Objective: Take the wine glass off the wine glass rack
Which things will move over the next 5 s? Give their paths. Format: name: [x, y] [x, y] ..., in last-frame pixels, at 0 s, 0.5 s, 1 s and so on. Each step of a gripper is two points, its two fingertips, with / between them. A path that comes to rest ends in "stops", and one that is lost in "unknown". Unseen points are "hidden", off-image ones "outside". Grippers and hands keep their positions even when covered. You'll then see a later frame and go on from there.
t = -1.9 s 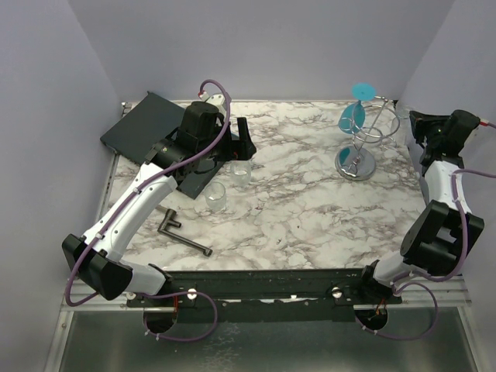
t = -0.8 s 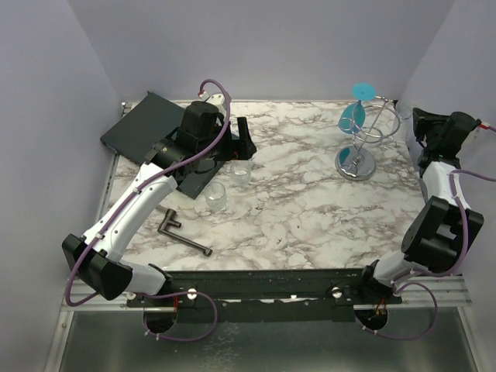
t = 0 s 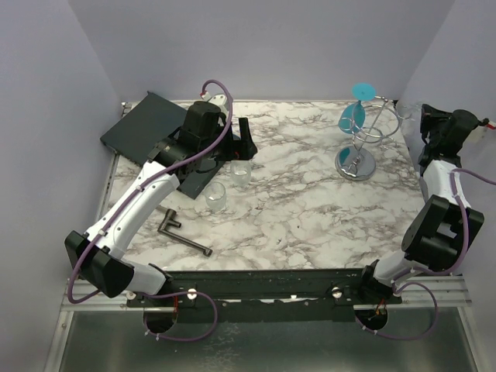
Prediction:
clear wine glass: [413, 115] [421, 121] [426, 114] [395, 97] [332, 81] [295, 74] [285, 70] [281, 70] [276, 74] [273, 76] [269, 93]
robot's left gripper: [231, 150]/[257, 150] [234, 151]/[260, 150] [240, 150]/[265, 148] [258, 140]/[280, 136] [277, 109]/[289, 99] [274, 96]/[276, 86] [271, 93]/[271, 83] [272, 88]/[268, 80] [267, 82]/[265, 79] [268, 78]/[268, 78] [275, 77]/[275, 77]
robot's right gripper: [426, 107]/[426, 108] [436, 109]/[436, 109] [441, 106]/[441, 106] [420, 80]/[420, 80] [338, 63]/[338, 64] [308, 56]/[308, 56] [301, 55]/[301, 55] [298, 55]/[298, 56] [298, 65]/[298, 65] [307, 75]/[307, 90] [338, 64]/[352, 87]

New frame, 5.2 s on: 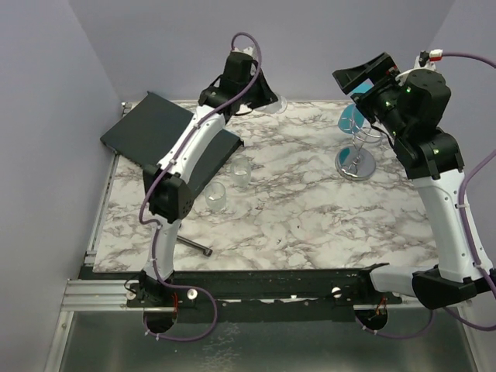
clear wine glass: [267, 102] [260, 139] [260, 144] stops
robot's left gripper: [275, 98]/[276, 98] [270, 137]/[271, 137] [265, 142]/[266, 142] [263, 144]/[268, 145] [261, 140]/[272, 141] [259, 128]/[278, 129] [261, 111]/[285, 110] [257, 121]/[281, 118] [247, 119]/[272, 116] [242, 119]/[268, 116] [234, 118]/[259, 114]
robot's right gripper: [337, 72]/[354, 93] [333, 84]/[354, 103] [331, 85]/[353, 104] [330, 87]/[352, 106] [328, 90]/[351, 108] [337, 82]/[359, 100] [364, 68]/[384, 89] [341, 67]/[364, 80] [344, 83]/[368, 83] [342, 87]/[363, 84] [345, 91]/[360, 88]

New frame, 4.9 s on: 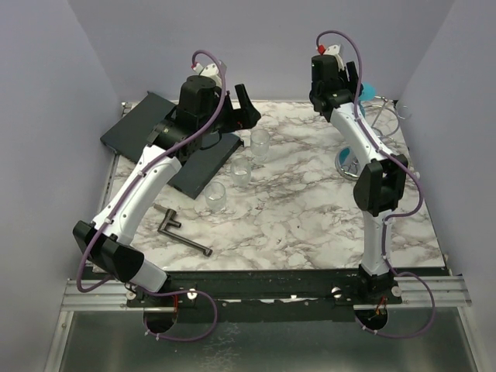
robot's left gripper: [235, 119]/[260, 115] [232, 116]/[256, 113] [232, 117]/[256, 113] [232, 117]/[256, 113] [229, 117]/[253, 113] [229, 117]/[253, 113] [227, 117]/[251, 112] [227, 117]/[251, 112] [224, 117]/[247, 112] stops
robot's right gripper: [344, 90]/[361, 87] [350, 92]/[361, 89] [358, 89]/[362, 88] [366, 81]/[367, 81] [370, 73]/[370, 73] [358, 74]/[372, 71] [352, 87]/[366, 83] [343, 87]/[357, 82] [348, 89]/[359, 84] [353, 90]/[362, 86] [355, 88]/[360, 86]

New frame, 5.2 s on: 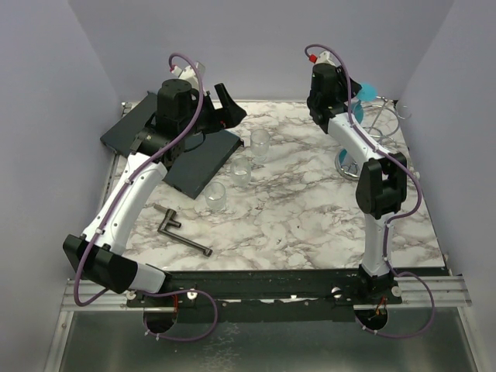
blue wine glass: [355, 109] [355, 104] [353, 100] [353, 95] [352, 91] [351, 88] [350, 86] [332, 88] [315, 89] [298, 95] [278, 106]
robot's left gripper: [222, 118]/[245, 112] [221, 117]/[245, 112] [221, 117]/[244, 112] [220, 117]/[243, 111] [221, 117]/[243, 111] [221, 117]/[244, 111] [221, 117]/[244, 111] [220, 117]/[243, 111] [214, 124]/[228, 110] [229, 121]/[232, 102] [247, 122]/[243, 104]
robot's right gripper: [356, 88]/[360, 86] [360, 86]/[360, 86] [361, 83]/[361, 83] [360, 76]/[360, 76] [358, 75]/[358, 75] [359, 70]/[359, 70] [355, 68]/[355, 68] [339, 70]/[339, 70] [319, 69]/[319, 69] [298, 77]/[298, 77] [291, 85]/[291, 85]

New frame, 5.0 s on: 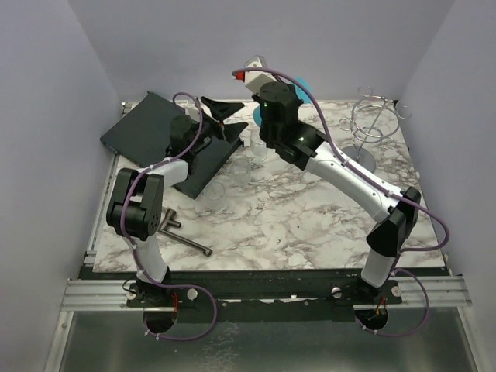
blue wine glass: [277, 106] [276, 105] [271, 111] [271, 112] [271, 112] [273, 117] [278, 146] [280, 174] [277, 177] stops
robot's left gripper: [246, 122]/[243, 104] [260, 122]/[253, 106] [259, 115]/[252, 103] [256, 106]/[254, 104] [259, 101]/[259, 101] [271, 105]/[271, 105] [290, 142]/[290, 142] [291, 175]/[291, 175] [290, 178]/[290, 178] [287, 181]/[291, 183] [278, 172]/[299, 180]
robot's right gripper: [291, 85]/[291, 85] [294, 82]/[294, 82] [291, 86]/[291, 86] [297, 84]/[297, 84] [287, 95]/[315, 91] [331, 70]/[361, 81] [341, 72]/[364, 85] [342, 79]/[364, 94] [341, 82]/[361, 98] [339, 85]/[359, 100] [338, 84]/[357, 99]

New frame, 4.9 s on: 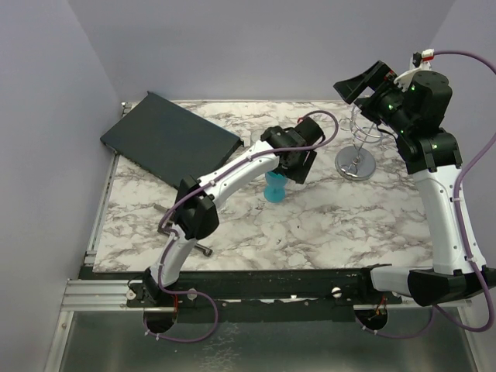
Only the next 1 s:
robot's left gripper: [279, 174]/[297, 182] [271, 148]/[300, 156] [219, 118]/[250, 113]

